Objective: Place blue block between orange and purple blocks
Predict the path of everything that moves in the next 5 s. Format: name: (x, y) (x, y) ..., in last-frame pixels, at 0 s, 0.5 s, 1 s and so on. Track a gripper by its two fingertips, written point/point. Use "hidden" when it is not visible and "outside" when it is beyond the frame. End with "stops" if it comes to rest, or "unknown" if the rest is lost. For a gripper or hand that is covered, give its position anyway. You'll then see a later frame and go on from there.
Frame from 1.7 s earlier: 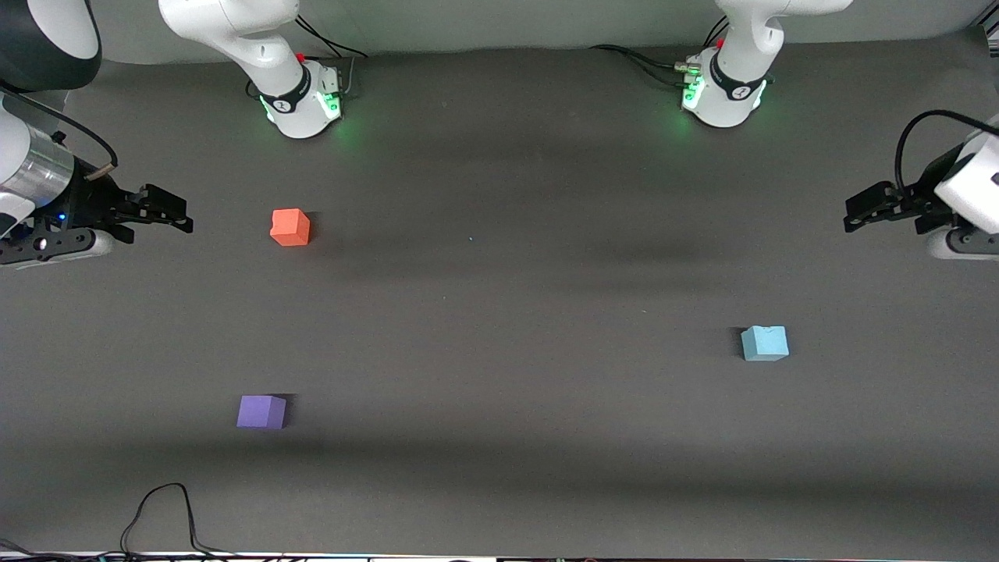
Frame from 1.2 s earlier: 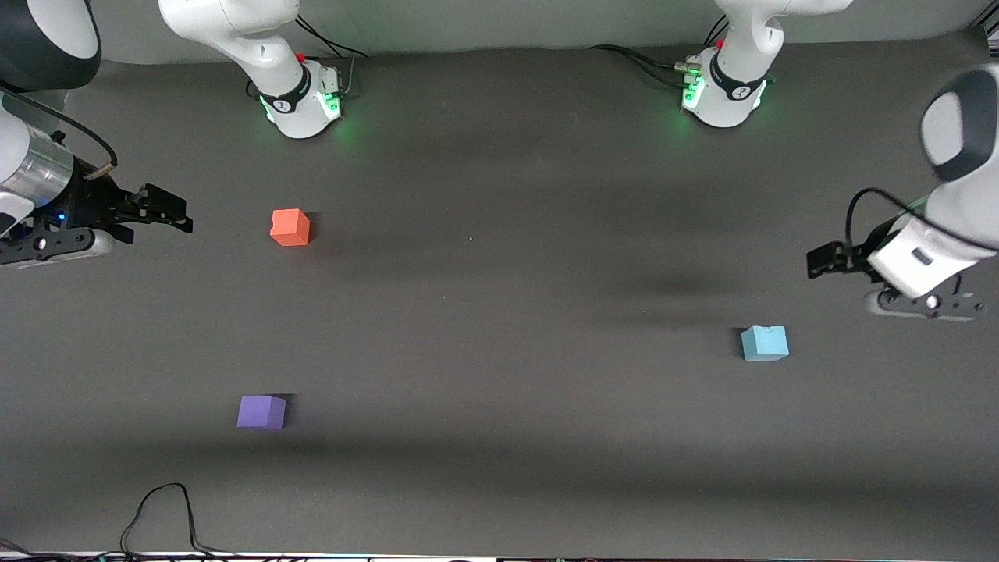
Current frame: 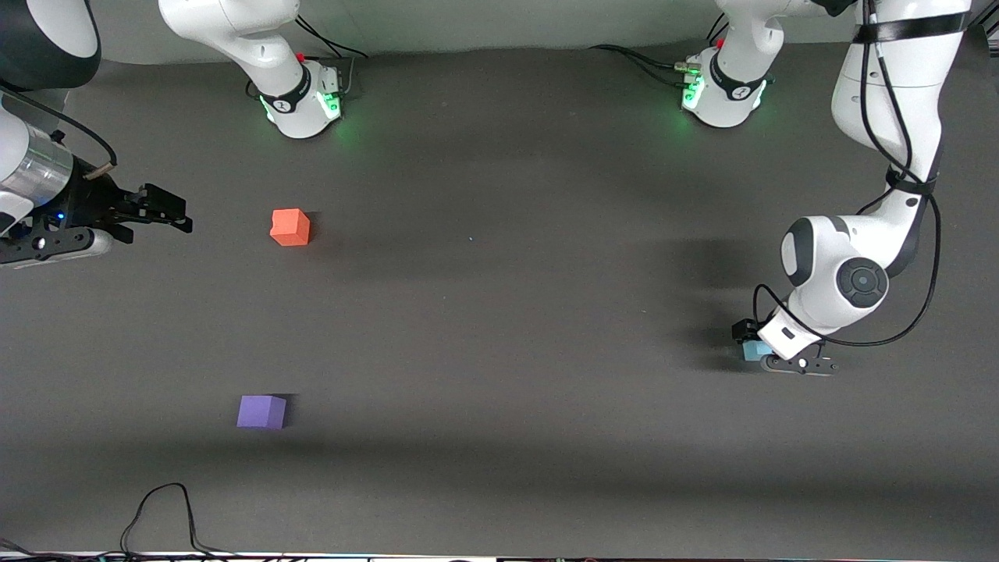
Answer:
light blue block: (765, 343) (765, 343) (782, 311) hidden hidden (474, 256) (471, 264) stops
robot's left gripper: (741, 339)/(784, 342) (747, 341)/(775, 342) (787, 307)/(819, 308) (672, 274)/(707, 271) (497, 244)/(527, 240) (456, 256)/(481, 255) (460, 265)/(484, 264) (452, 274)/(493, 271) (560, 326)/(609, 316) (745, 313)/(800, 309) (829, 269)/(890, 270)
robot's right gripper: (137, 238)/(191, 228) (137, 238)/(191, 228) (137, 239)/(191, 229) (138, 239)/(192, 229) (137, 239)/(191, 229) (137, 240)/(191, 231) (137, 241)/(191, 231) (139, 241)/(192, 231) (166, 239)/(219, 226) (325, 189)/(380, 179) (427, 156)/(481, 148)

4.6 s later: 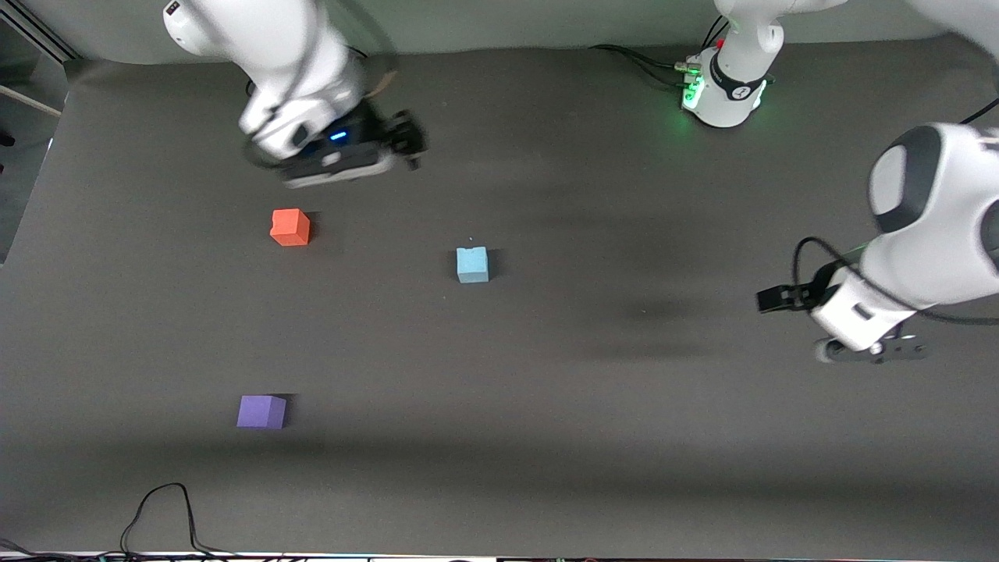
light blue block: (471, 264) (471, 264) (471, 264) (471, 264) (471, 264) (473, 265) (473, 268) (416, 261) (341, 274) (248, 282) (214, 286)
robot's left gripper: (764, 307)/(819, 304) (843, 259)/(905, 260) (863, 226)/(932, 227) (867, 220)/(937, 221) (867, 220)/(936, 221) (866, 220)/(935, 222) (866, 220)/(935, 222) (866, 226)/(934, 227) stops
robot's right gripper: (358, 176)/(413, 166) (427, 159)/(481, 152) (440, 210)/(486, 204) (444, 250)/(484, 247) (451, 260)/(490, 258) (460, 262)/(485, 261) (460, 268)/(486, 267) (403, 253)/(436, 252) (342, 259)/(378, 258) (232, 282)/(267, 282) (187, 254)/(220, 252)

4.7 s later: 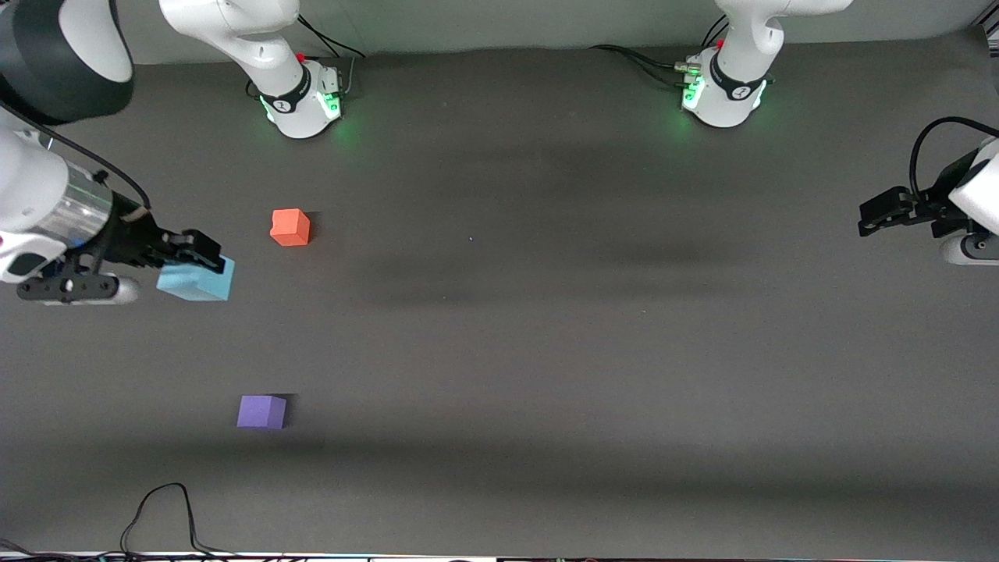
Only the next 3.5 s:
light blue block: (197, 278) (230, 294) (263, 310) (284, 321) stops
robot's right gripper: (191, 268)/(224, 267) (193, 265)/(223, 264) (243, 299)/(268, 298) (277, 318)/(300, 317) (273, 319)/(296, 318) (252, 326)/(289, 325) (187, 290)/(233, 284) (156, 236)/(211, 224)

